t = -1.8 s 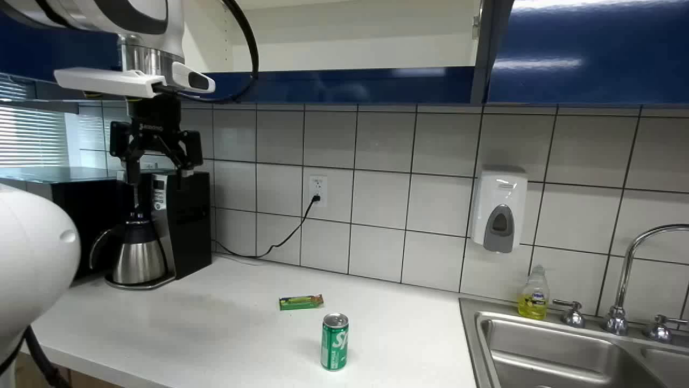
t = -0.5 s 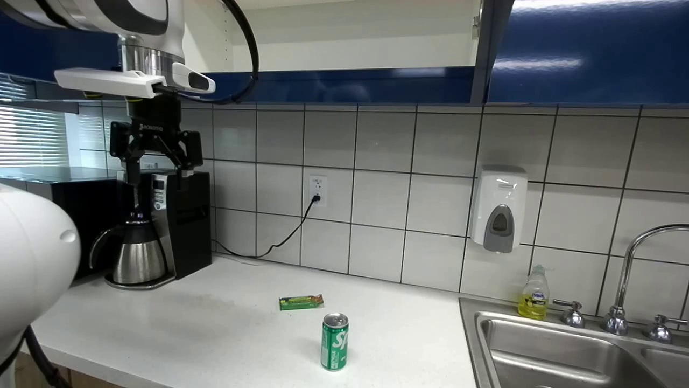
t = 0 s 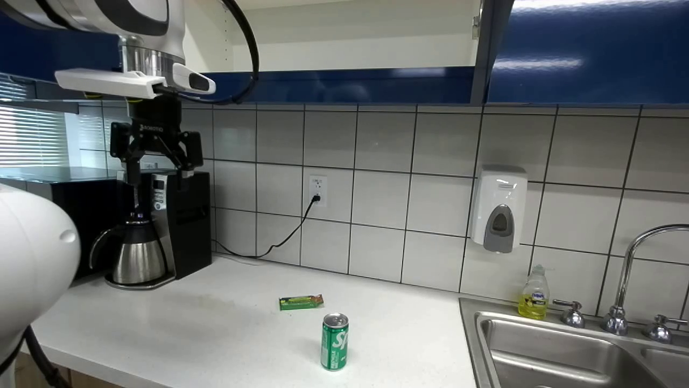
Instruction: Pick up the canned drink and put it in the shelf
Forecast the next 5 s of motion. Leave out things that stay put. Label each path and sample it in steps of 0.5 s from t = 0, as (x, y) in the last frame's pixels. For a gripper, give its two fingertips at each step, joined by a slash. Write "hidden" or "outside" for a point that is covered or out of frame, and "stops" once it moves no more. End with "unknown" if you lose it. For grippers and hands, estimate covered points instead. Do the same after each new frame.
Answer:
gripper: (184, 190)/(137, 185) (196, 200)/(152, 195) (227, 223)/(186, 219) (253, 256)/(213, 253) (282, 278)/(243, 275) (305, 294)/(267, 291) (313, 318)/(275, 314) (321, 331)/(283, 327) (323, 342)/(287, 335) (328, 348)/(292, 340) (347, 338)/(311, 332)

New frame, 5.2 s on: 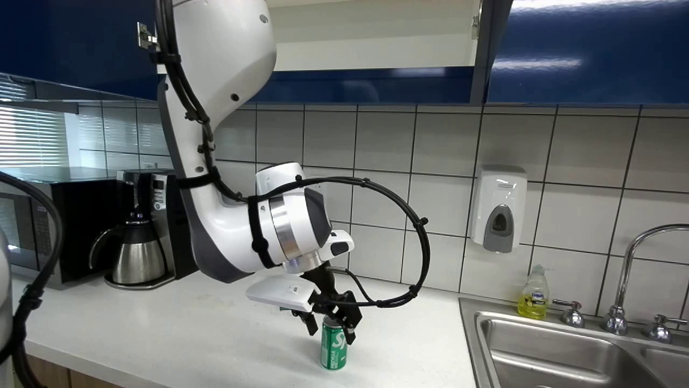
green Sprite can: (335, 342) (335, 342) (335, 342) (335, 342) (335, 342) (332, 340) (328, 338) (304, 331) (280, 324) (262, 314) (249, 277)
gripper: (351, 339)/(314, 333) (355, 340)/(319, 334) (350, 340)/(314, 335) (348, 337)/(314, 332) (348, 337)/(315, 333) (344, 337)/(321, 334) (338, 335)/(316, 332) (316, 325)/(294, 322) (289, 322)/(268, 318) (273, 312)/(251, 308) (260, 275)/(238, 273)

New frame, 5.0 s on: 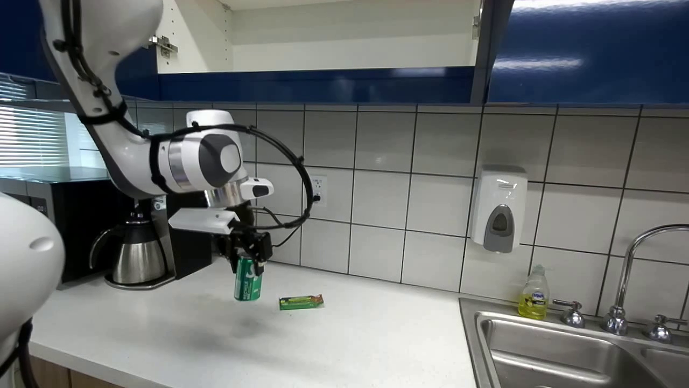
green Sprite can: (249, 277) (244, 221) (239, 190) (233, 160) (226, 137) (219, 108) (213, 81) (217, 60) (220, 50) (219, 39) (221, 33)
gripper: (260, 275)/(238, 273) (256, 215)/(233, 216) (252, 185)/(229, 187) (245, 154)/(223, 157) (238, 132)/(215, 136) (232, 102)/(208, 106) (226, 74)/(203, 78) (230, 54)/(207, 58) (233, 43)/(211, 48) (230, 32)/(208, 36) (232, 26)/(210, 30)

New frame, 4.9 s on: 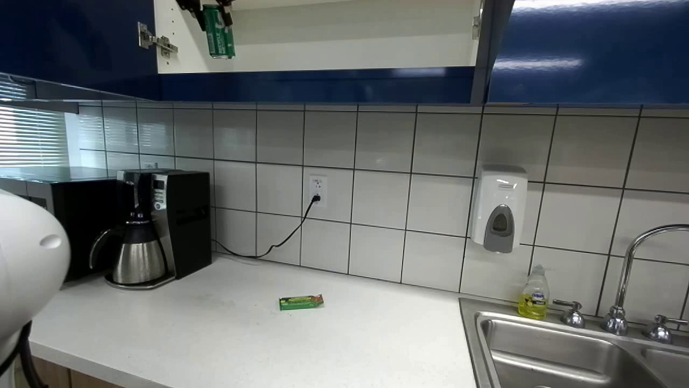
green Sprite can: (219, 31) (227, 36) (236, 41) (242, 46) (246, 49) stops
gripper: (231, 26)/(208, 30) (240, 31)/(219, 35) (247, 36)/(227, 40) (253, 42)/(234, 45) (257, 45)/(238, 48) (258, 45)/(240, 49) (261, 48)/(243, 51) (266, 52)/(239, 57) (264, 48)/(237, 53) (263, 39)/(235, 44) (257, 26)/(229, 31)

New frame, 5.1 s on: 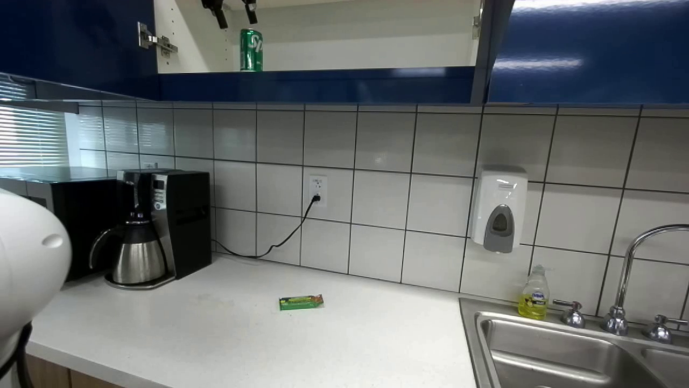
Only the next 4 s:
gripper: (255, 23)/(226, 28) (241, 12)/(211, 18) (223, 20)/(191, 27) (211, 47)/(178, 53) (221, 100)/(187, 103) (225, 130)/(190, 132) stops

